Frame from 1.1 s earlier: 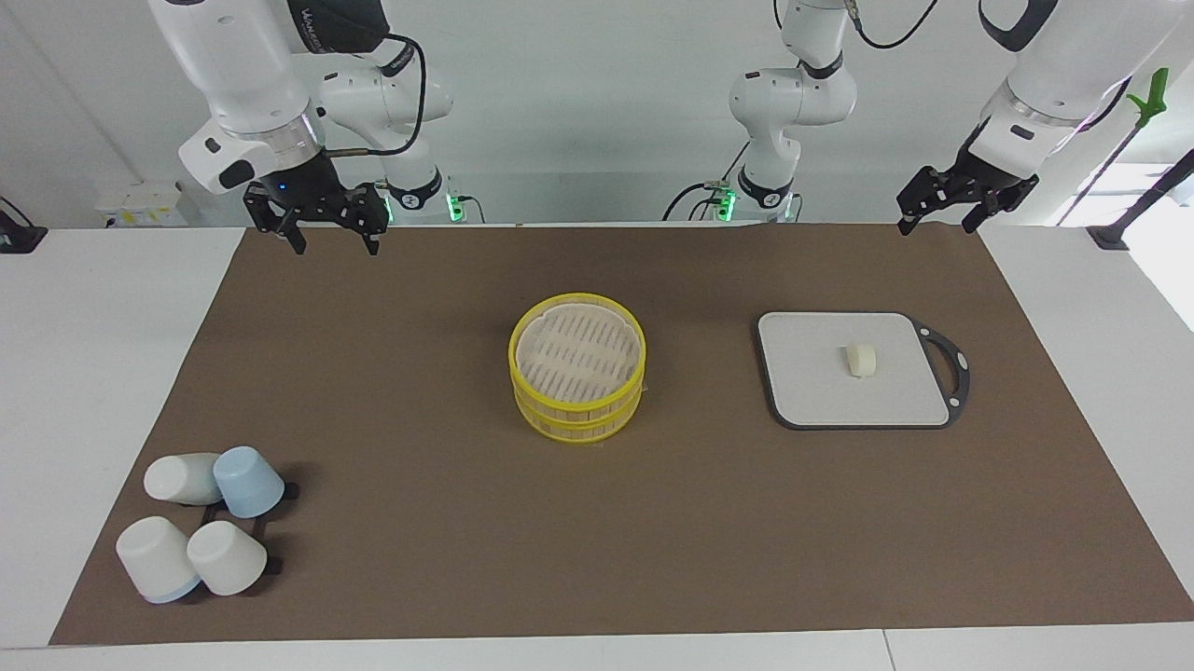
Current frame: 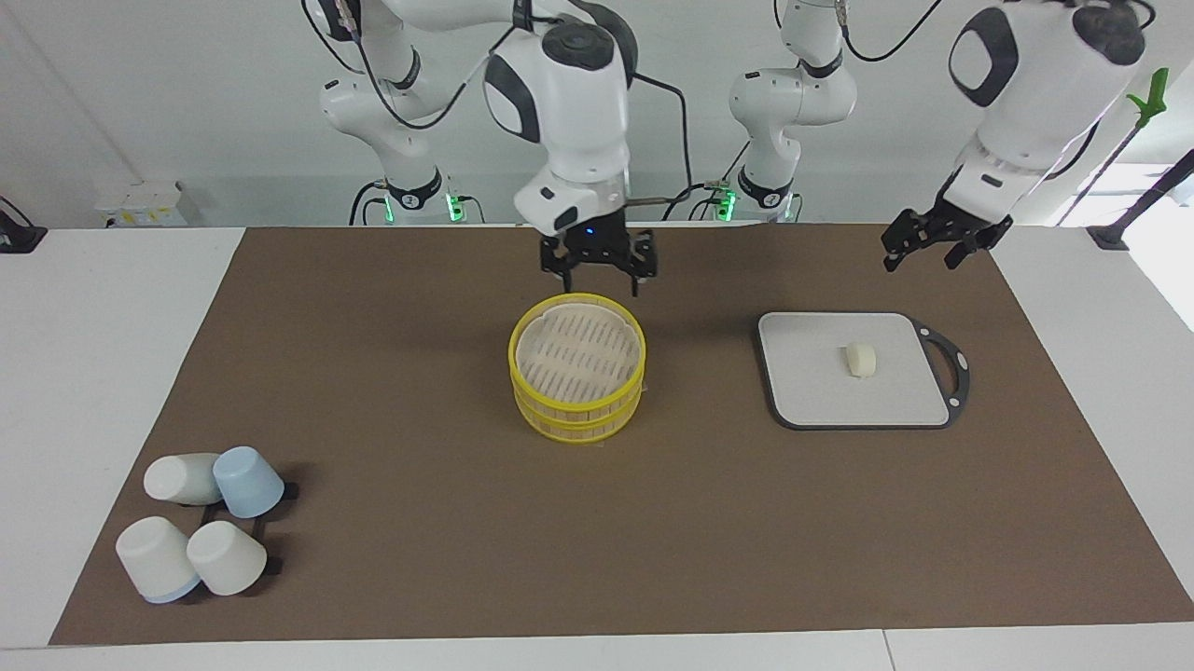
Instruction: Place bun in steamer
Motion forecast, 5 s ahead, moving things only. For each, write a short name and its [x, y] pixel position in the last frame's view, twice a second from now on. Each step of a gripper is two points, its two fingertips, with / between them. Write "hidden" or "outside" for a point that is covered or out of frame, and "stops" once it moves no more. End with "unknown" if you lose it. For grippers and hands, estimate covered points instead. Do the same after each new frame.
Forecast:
yellow-rimmed steamer lid: [578, 354] [578, 354] [578, 354] [549, 346] [395, 310] [288, 319] [294, 319] [319, 321] [525, 331] [557, 351] [576, 355]
small white bun: [860, 360] [860, 360] [860, 360] [862, 356] [847, 333] [628, 348] [597, 367] [597, 367] [597, 367] hidden hidden
robot's left gripper: [892, 268]/[948, 265] [842, 343]/[891, 346] [834, 357]/[877, 361] [853, 354]/[872, 356] [830, 334]/[851, 330] [604, 352]/[624, 348] [582, 373]/[603, 368] [601, 355]/[648, 341] [829, 264]/[883, 256] [907, 250]/[963, 247] [899, 243]/[958, 242]
robot's right gripper: [570, 291]/[631, 294] [614, 349]/[668, 351] [625, 347]/[654, 348] [625, 345]/[630, 345] [477, 299]/[483, 299] [366, 301]/[373, 300] [381, 298]/[387, 296] [394, 305]/[400, 304] [615, 327]/[621, 326] [630, 360]/[635, 360] [641, 358]/[646, 358]

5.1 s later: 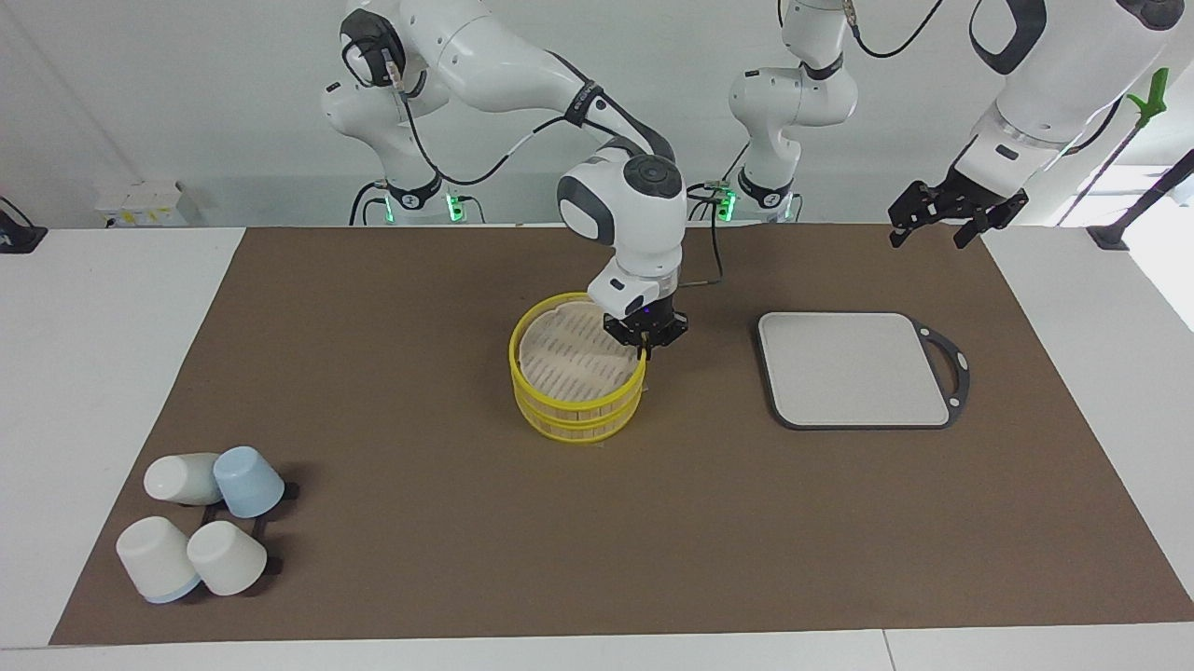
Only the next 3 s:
robot's right gripper: [641, 358]/[646, 358] [637, 361]/[655, 361] [548, 332]/[608, 340] [389, 243]/[455, 253] [338, 251]/[404, 252] stops

